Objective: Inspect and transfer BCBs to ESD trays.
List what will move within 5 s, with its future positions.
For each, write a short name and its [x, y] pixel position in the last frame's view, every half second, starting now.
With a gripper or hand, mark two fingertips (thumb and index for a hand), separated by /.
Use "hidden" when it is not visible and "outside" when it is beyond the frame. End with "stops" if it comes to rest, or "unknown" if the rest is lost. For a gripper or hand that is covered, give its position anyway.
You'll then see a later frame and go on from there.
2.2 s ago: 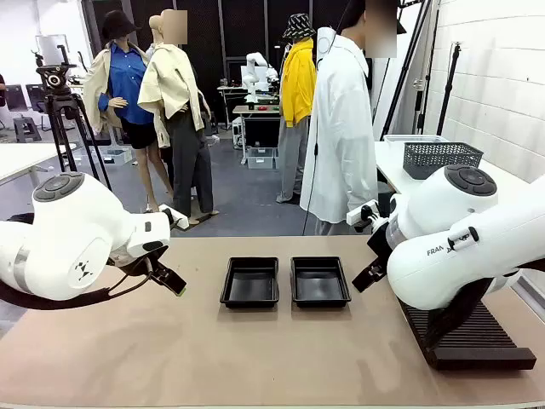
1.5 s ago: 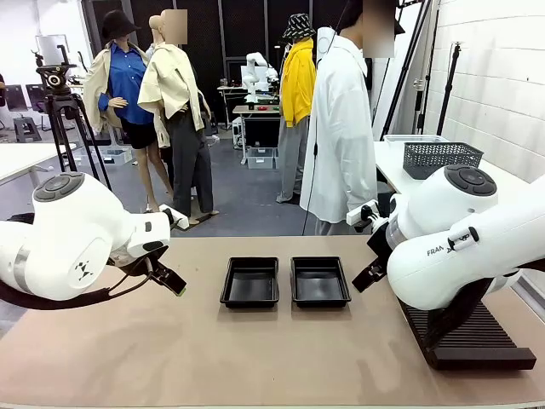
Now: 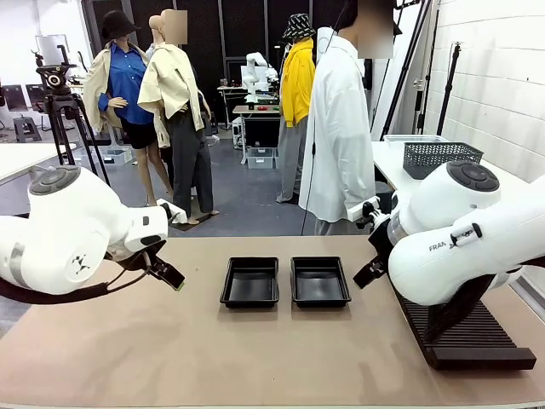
hand on the left: outside [364, 216]/[359, 221] [399, 162]/[398, 168] [421, 161]/[424, 167] [434, 161]/[439, 166] [438, 155]/[442, 160] [437, 135]/[438, 139] [431, 116]/[432, 122] [432, 109]/[435, 115] [434, 108]/[437, 113] [437, 108]/[439, 113]
robot's left gripper: [179, 287]/[153, 271] [164, 263]/[139, 257] [131, 238]/[116, 250] [88, 213]/[85, 241] [50, 211]/[55, 242] [43, 212]/[51, 243] stops
robot's right gripper: [386, 267]/[359, 285] [405, 252]/[378, 265] [413, 230]/[399, 219] [461, 232]/[466, 207] [493, 227]/[507, 201] [497, 233]/[514, 207] stops

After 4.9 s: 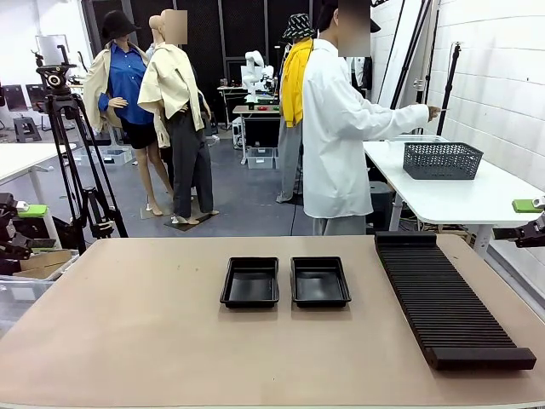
green circuit board: [438, 110] [439, 110] [436, 113] [432, 114] [425, 116] [411, 125] [384, 156] [403, 228] [435, 273] stops
hand on the left: [437, 108]/[439, 112] [436, 110]/[438, 116] [431, 113]/[434, 120] [427, 114]/[429, 119] [422, 116]/[423, 122] [406, 124]/[406, 131] [380, 148]/[381, 158] [397, 216]/[400, 228] [431, 258]/[437, 269] [434, 265]/[439, 277] [414, 218]/[423, 222]
hand on the right: [425, 107]/[431, 109] [425, 107]/[431, 109] [426, 109]/[432, 111] [422, 110]/[428, 112] [416, 112]/[422, 114] [399, 116]/[407, 119] [374, 180]/[370, 191] outside outside outside outside
robot's right gripper: [494, 234]/[514, 207] [494, 234]/[514, 207] [494, 234]/[514, 207] [492, 237]/[512, 210] [495, 248]/[511, 219] [499, 246]/[516, 217] stops

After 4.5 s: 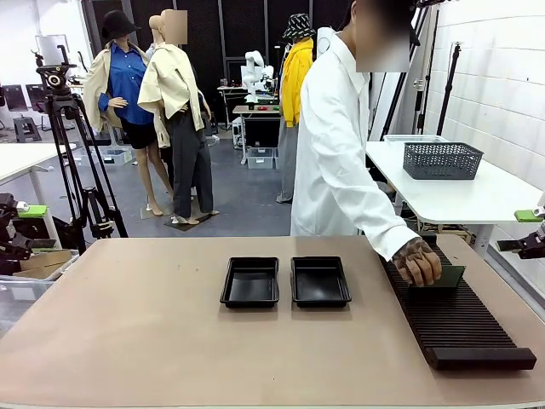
hand on the left: [434, 265]/[439, 277] [414, 218]/[423, 222] [377, 198]/[385, 201] [334, 216]/[332, 225] [350, 221]/[347, 228] [362, 225]/[357, 232] [393, 199]/[390, 205] [430, 156]/[431, 163] [439, 160]/[444, 165] [437, 160]/[441, 166] [439, 155]/[443, 160]
robot's right gripper: [499, 246]/[516, 217] [499, 246]/[516, 217] [499, 246]/[516, 217] [499, 246]/[516, 218] [499, 246]/[516, 218] [499, 246]/[516, 218] [494, 241]/[508, 216] [468, 228]/[473, 217] [459, 228]/[464, 234] [449, 233]/[459, 253] [439, 241]/[452, 266]

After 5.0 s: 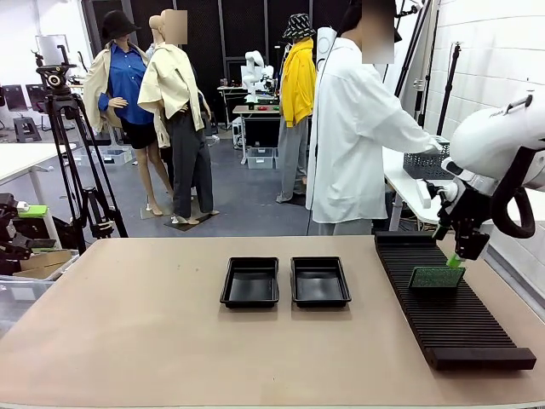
green circuit board: [437, 278] [437, 278] [437, 278] [437, 278] [437, 278] [436, 276] [436, 275] [436, 275] [436, 274] [442, 264] [456, 241]
green circuit board: hidden hidden [440, 112] [440, 111] [440, 110] [445, 111] [443, 111] [438, 109] [436, 112] [423, 130] [405, 177]
hand on the left: [439, 155]/[443, 160] [440, 136]/[443, 142] [441, 117]/[444, 123] [442, 115]/[445, 121] [443, 116]/[447, 121] [445, 111]/[453, 115] [444, 109]/[450, 112] [439, 110]/[444, 107] [436, 115]/[443, 116] [420, 129]/[427, 135] [402, 163]/[407, 173]
hand on the right: outside outside [433, 107]/[439, 109] [432, 107]/[437, 106] [430, 106]/[434, 103] [423, 108]/[428, 110] [420, 108]/[425, 111] [419, 109]/[425, 112] [418, 111]/[424, 113] outside outside
robot's right gripper: [439, 241]/[452, 266] [442, 251]/[455, 277] [438, 259]/[449, 284] [434, 258]/[444, 282] [433, 258]/[441, 278] [435, 264]/[439, 274] [437, 271]/[438, 271] [437, 271]/[437, 271] [437, 270]/[437, 271] [445, 257]/[446, 257] [457, 235]/[457, 236]

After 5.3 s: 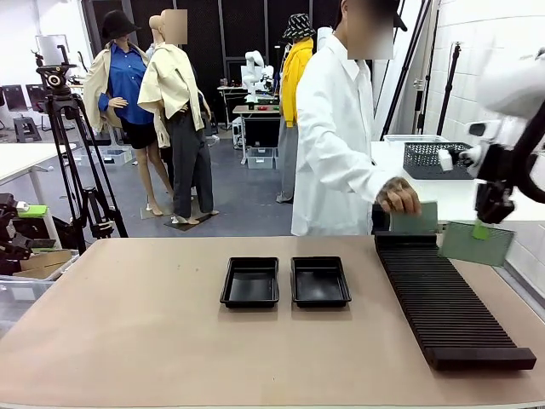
green circuit board: [476, 244] [524, 280] [519, 274] [519, 274] [519, 274] [519, 274] [519, 274] [516, 274] [489, 267] [420, 254] [347, 243]
green circuit board: [414, 217] [434, 271] stops
hand on the left: [414, 202]/[419, 213] [438, 256]/[443, 268] [440, 260]/[445, 271] [437, 217]/[447, 225] [401, 198]/[406, 206] [345, 211]/[341, 219] [343, 213]/[340, 220] [362, 205]/[359, 211] [392, 176]/[393, 181] outside outside
robot's right gripper: [475, 236]/[476, 237] [535, 270]/[536, 271] [530, 266]/[530, 266] [530, 266]/[531, 266] [530, 266]/[531, 266] [530, 266]/[531, 266] [530, 266]/[531, 266] [530, 266]/[531, 266] [492, 258]/[492, 258] [421, 246]/[420, 246] [342, 231]/[341, 231]

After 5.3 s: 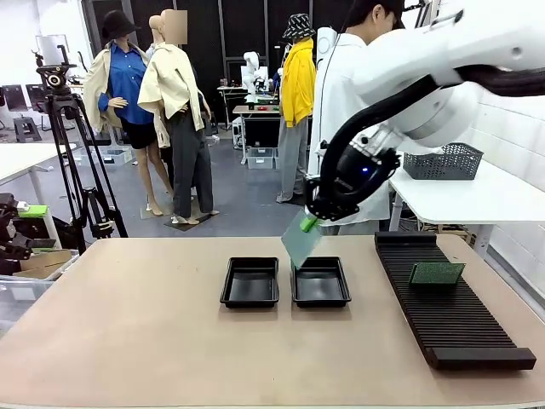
green circuit board: [301, 239] [278, 237] [256, 241] [245, 254] [242, 269] [239, 277] [239, 278] [242, 278] [247, 280] [255, 288] [255, 288]
robot's right gripper: [308, 231]/[308, 230] [278, 228]/[278, 227] [265, 232]/[264, 231] [252, 242]/[251, 241] [251, 256]/[250, 256] [248, 263]/[247, 262] [248, 263]/[247, 262] [248, 263]/[247, 262] [253, 265]/[244, 259] [268, 260]/[243, 245] [285, 261]/[252, 247]

